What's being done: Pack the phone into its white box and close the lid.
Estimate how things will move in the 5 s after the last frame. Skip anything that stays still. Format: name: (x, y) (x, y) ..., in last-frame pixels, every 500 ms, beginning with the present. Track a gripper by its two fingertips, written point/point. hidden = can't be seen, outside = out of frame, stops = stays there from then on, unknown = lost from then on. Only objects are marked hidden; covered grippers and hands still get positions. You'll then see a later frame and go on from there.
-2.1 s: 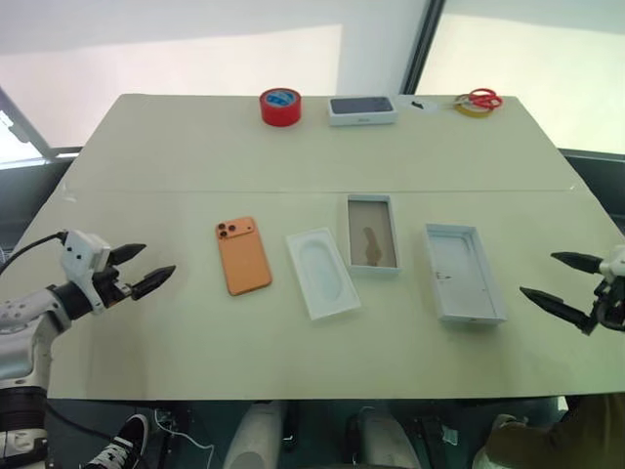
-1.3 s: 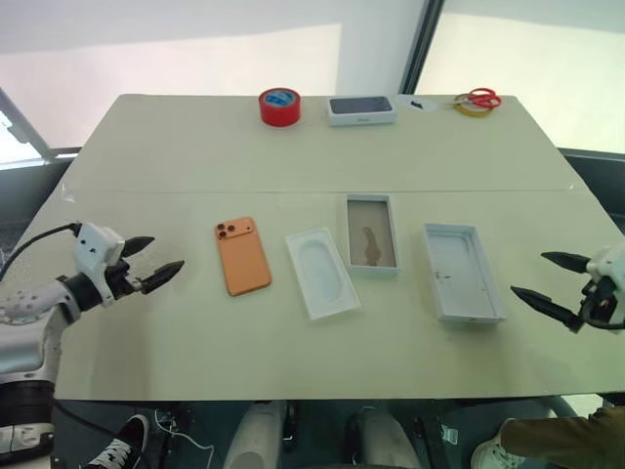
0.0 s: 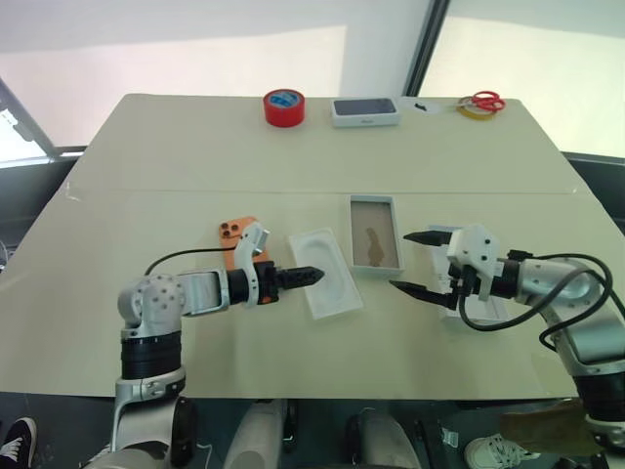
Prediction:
orange phone: (246, 256) (246, 256) (246, 256) (245, 256) (243, 256) (243, 256) (243, 256) (241, 257) (238, 258) (237, 258) (232, 259)
white insert tray: (325, 273) (330, 273) (318, 254) (305, 232) (309, 226) (325, 234) (338, 250) (339, 256) (337, 257) stops
white box base with brown interior: (375, 235) (375, 235) (375, 235) (371, 238) (356, 250) (341, 261) (341, 260) (339, 260) (337, 261) stops
white box lid with phone picture: (466, 275) (466, 275) (466, 275) (465, 275) (463, 275) (463, 275) (463, 275) (461, 274) (457, 273) (455, 272) (451, 271)
left gripper: (316, 273)/(325, 274) (312, 277)/(316, 276) (300, 257)/(303, 256) (287, 235)/(290, 233) (290, 230)/(293, 229) (305, 237)/(308, 236) (321, 247)/(327, 246) (303, 227)/(316, 233) (254, 207)/(274, 226) (228, 222)/(246, 236) (212, 233)/(223, 231)
right gripper: (403, 236)/(389, 281) (404, 236)/(390, 281) (390, 246)/(381, 283) (370, 265)/(368, 285) (354, 277)/(352, 294) (364, 268)/(360, 301) (399, 252)/(391, 285) (376, 244)/(369, 264) (341, 252)/(341, 254) (327, 259)/(327, 261) (315, 227)/(315, 229)

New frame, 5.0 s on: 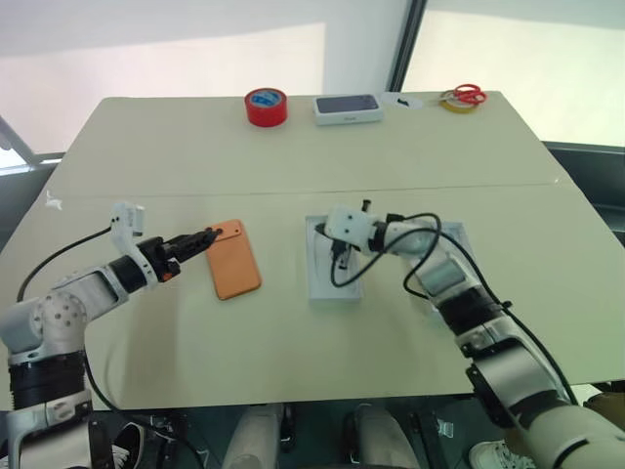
orange phone: (232, 259) (235, 258) (239, 255) (248, 249) (248, 246) (249, 242) (254, 231) (259, 223) (267, 217) (289, 224) (305, 233)
white insert tray: (332, 257) (335, 257) (335, 257) (335, 257) (333, 257) (332, 257) (333, 257) (329, 254) (322, 241) (315, 242) (315, 242)
white box base with brown interior: (332, 261) (335, 261) (335, 261) (335, 261) (333, 261) (332, 261) (333, 261) (329, 258) (322, 245) (315, 247) (315, 247)
left gripper: (212, 233)/(223, 231) (210, 248)/(218, 246) (228, 249)/(238, 246) (245, 247)/(256, 245) (249, 253)/(256, 251) (252, 255)/(257, 253) (259, 245)/(264, 243) (266, 238)/(270, 235) (274, 232)/(278, 229) (294, 237)/(299, 234) (305, 239)/(312, 236)
right gripper: (315, 227)/(315, 229) (271, 240)/(271, 243) (266, 251)/(266, 254) (266, 251)/(266, 254) (266, 251)/(266, 254) (277, 252)/(277, 256) (310, 278)/(311, 288) (329, 294)/(329, 297) (318, 274)/(317, 283) (320, 248)/(317, 285) (345, 238)/(339, 273)

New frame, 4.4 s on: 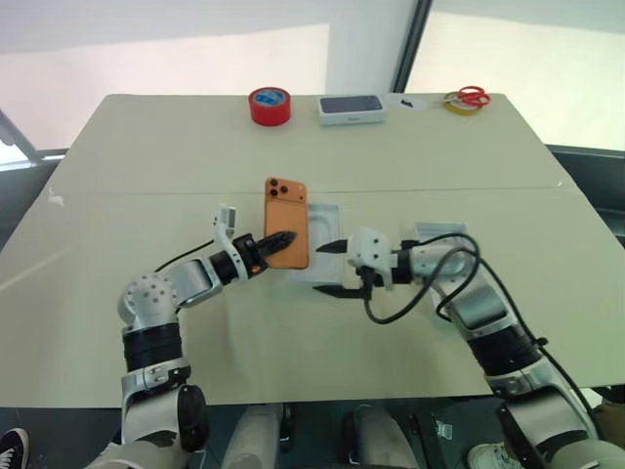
orange phone: (286, 223) (302, 231) (318, 239) (318, 242) (322, 243) (342, 248) (368, 254) stops
white insert tray: (315, 242) (315, 242) (315, 242) (315, 242) (320, 243) (342, 248) (368, 254) stops
white box base with brown interior: (315, 247) (315, 247) (315, 247) (315, 247) (320, 248) (342, 252) (368, 258) stops
white box lid with phone picture: (453, 271) (453, 271) (453, 271) (453, 271) (455, 271) (464, 275) (470, 278) (468, 277) (467, 275) (465, 272) (463, 270)
left gripper: (292, 236)/(297, 234) (303, 238)/(310, 235) (313, 240)/(322, 237) (281, 234)/(289, 232) (293, 242)/(295, 243) (315, 248)/(317, 250) (340, 253)/(342, 255) (322, 242)/(331, 255) (303, 232)/(320, 254) (290, 235)/(302, 273) (285, 244)/(292, 287)
right gripper: (315, 250)/(312, 287) (340, 240)/(334, 275) (364, 231)/(356, 263) (357, 242)/(355, 251) (352, 251)/(352, 253) (368, 255)/(368, 258) (394, 261)/(394, 264) (413, 247)/(404, 266) (432, 232)/(415, 267) (446, 259)/(421, 280) (423, 274)/(412, 279)

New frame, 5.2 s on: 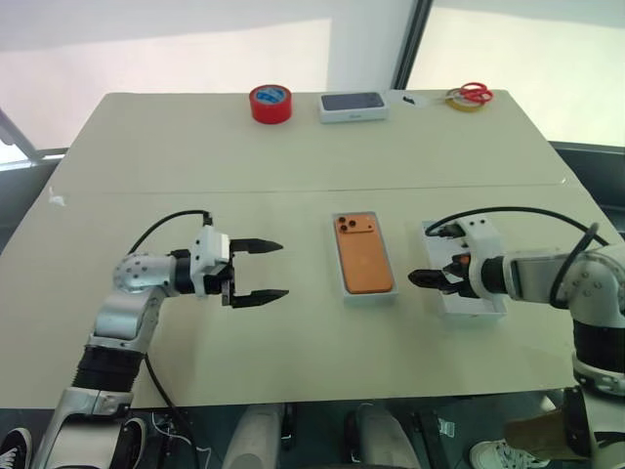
white box lid with phone picture: (462, 269) (412, 241) (362, 213) (319, 210) (322, 235) (338, 253) (358, 258) (361, 255) (370, 251) stops
left gripper: (283, 247)/(289, 291) (286, 238)/(291, 267) (289, 230)/(293, 244) (292, 228)/(295, 230) (300, 242)/(303, 244) (325, 244)/(328, 246) (343, 245)/(346, 247) (327, 259)/(330, 261) (337, 253)/(340, 255) stops
right gripper: (411, 277)/(407, 278) (377, 250)/(373, 250) (342, 223)/(339, 222) (312, 220)/(310, 219) (317, 235)/(314, 234) (345, 244)/(342, 243) (386, 241)/(383, 242) (391, 238)/(389, 240) (395, 236)/(393, 238) (395, 235)/(394, 237) (390, 230)/(388, 233)

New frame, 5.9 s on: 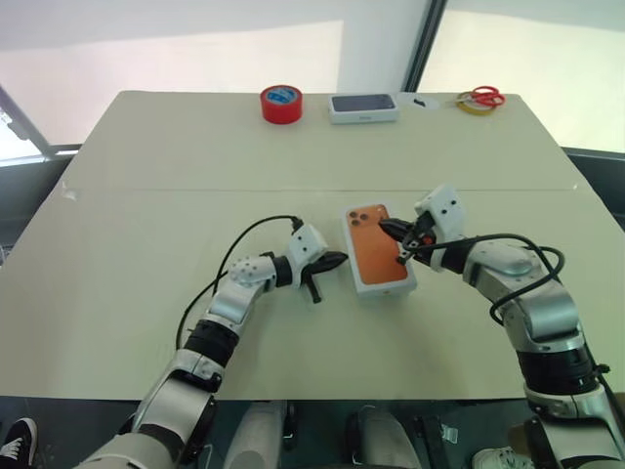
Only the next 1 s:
left gripper: (346, 254)/(349, 256) (354, 247)/(357, 250) (361, 244)/(363, 247)
right gripper: (380, 221)/(378, 224) (382, 232)/(380, 234) (384, 243)/(382, 246)

